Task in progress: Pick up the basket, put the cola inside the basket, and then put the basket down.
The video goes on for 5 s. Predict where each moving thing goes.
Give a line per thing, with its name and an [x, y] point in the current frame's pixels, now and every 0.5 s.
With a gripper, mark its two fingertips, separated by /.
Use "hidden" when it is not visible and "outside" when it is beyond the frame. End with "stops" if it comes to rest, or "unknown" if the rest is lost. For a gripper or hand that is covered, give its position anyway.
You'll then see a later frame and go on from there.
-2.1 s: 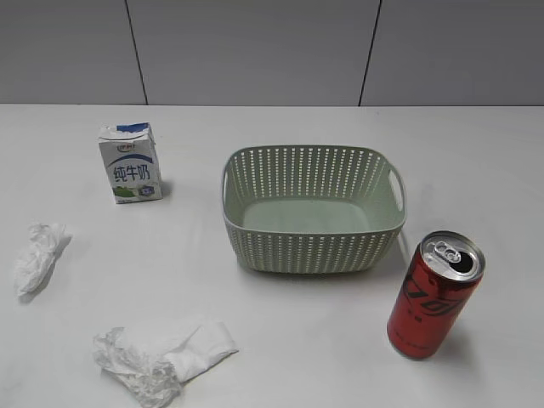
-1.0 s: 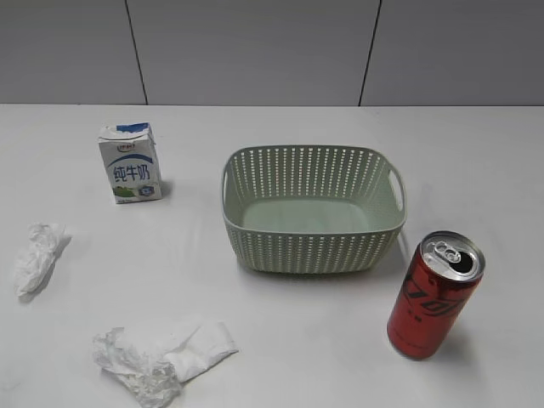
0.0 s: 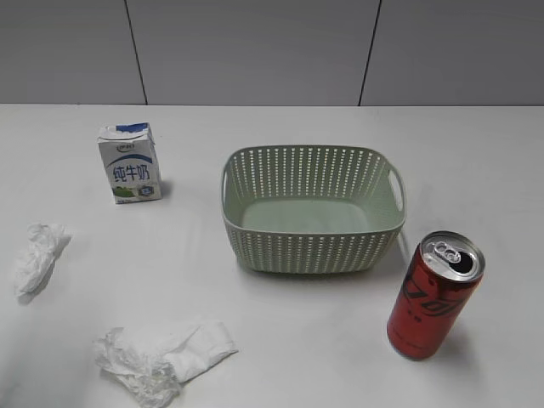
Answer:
green perforated basket: [314, 210] [314, 210] [314, 210] [314, 210] [313, 210] [309, 210] [300, 203] [270, 184] [198, 248] [200, 278] [201, 273]
robot's left gripper: outside [48, 102]/[100, 109] [157, 126]/[204, 135] [195, 181]/[239, 184] [208, 214]/[244, 215] [227, 212]/[227, 212] [212, 197]/[212, 197] [168, 184]/[168, 184] [93, 241]/[93, 241] [98, 282]/[98, 282] [104, 272]/[104, 272]

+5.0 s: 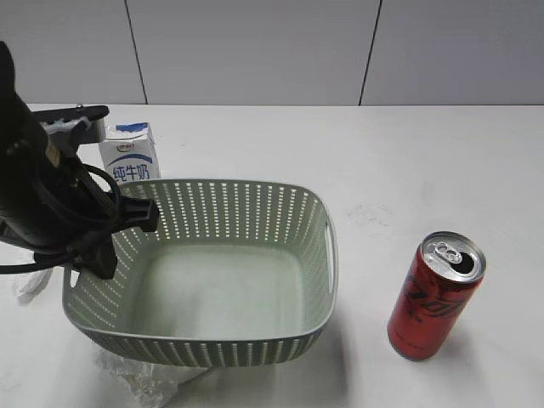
green perforated basket: [201, 273] [199, 271] [199, 271] [199, 272] [197, 275] [193, 284] [190, 288] [194, 286] [197, 284] [200, 281] [202, 276]
robot's left gripper: [104, 271]/[104, 271] [104, 267]/[104, 267] [104, 267]/[104, 267] [103, 267]/[103, 267] [103, 269]/[103, 269] [93, 279]/[93, 279] [91, 282]/[91, 282] [95, 282]/[95, 282] [98, 281]/[98, 281] [102, 277]/[102, 277] [104, 276]/[104, 276]
robot's right gripper: outside [476, 235]/[523, 213] [451, 268]/[492, 243] [458, 218]/[502, 193] outside outside outside outside outside outside outside

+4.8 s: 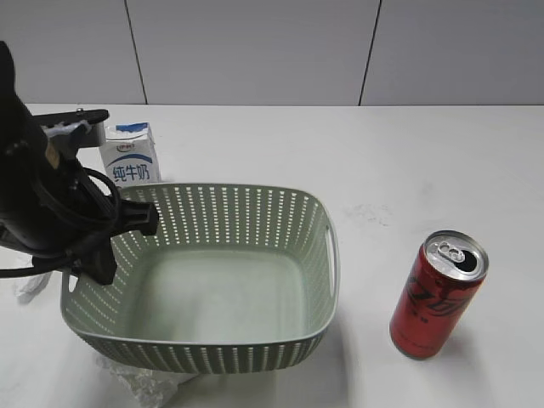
red cola can: [438, 295] [438, 295] [438, 295] [438, 295] [438, 295] [441, 299] [453, 185] [414, 89] [280, 210] [245, 234] [244, 240]
robot's right gripper: outside outside [472, 216]/[535, 208] [427, 241]/[492, 229] [415, 277]/[476, 263] [422, 290]/[470, 280] [433, 212]/[479, 197] [413, 49]/[459, 36] [259, 200]/[298, 164] [221, 234]/[257, 199] [210, 238]/[256, 198]

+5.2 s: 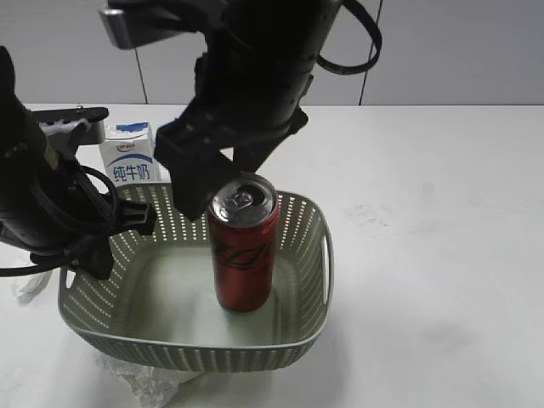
green perforated basket: [196, 278] [195, 282] [194, 286] [193, 288] [193, 289] [194, 287] [198, 279] [266, 186] [280, 194] [292, 207] [295, 211]
red cola can: [243, 242] [243, 246] [242, 249] [241, 251] [241, 252] [241, 249] [244, 240] [299, 151] [308, 162] [314, 178] [316, 182]
robot's left gripper: [101, 271]/[101, 271] [100, 272]/[100, 272] [99, 279]/[99, 279] [95, 283]/[95, 283] [95, 283]/[95, 283] [94, 284]/[94, 284] [95, 283]/[95, 283] [168, 191]/[168, 191] [211, 201]/[211, 201] [212, 211]/[213, 211] [181, 198]/[229, 205]
robot's right gripper: [188, 213]/[238, 175] [272, 92]/[324, 76] [418, 53]/[468, 48] outside outside outside outside outside stops

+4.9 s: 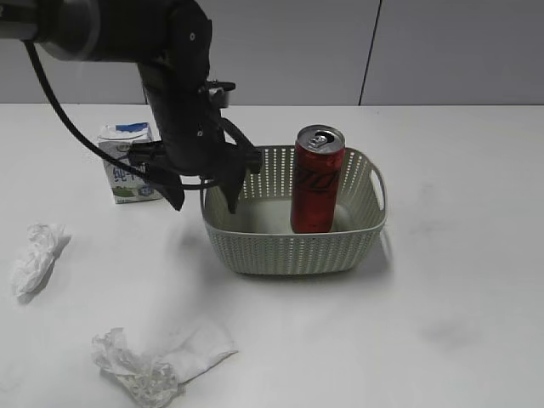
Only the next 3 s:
robot's left gripper: [184, 206]/[229, 210] [129, 124]/[181, 133] outside/[25, 99] outside outside outside outside

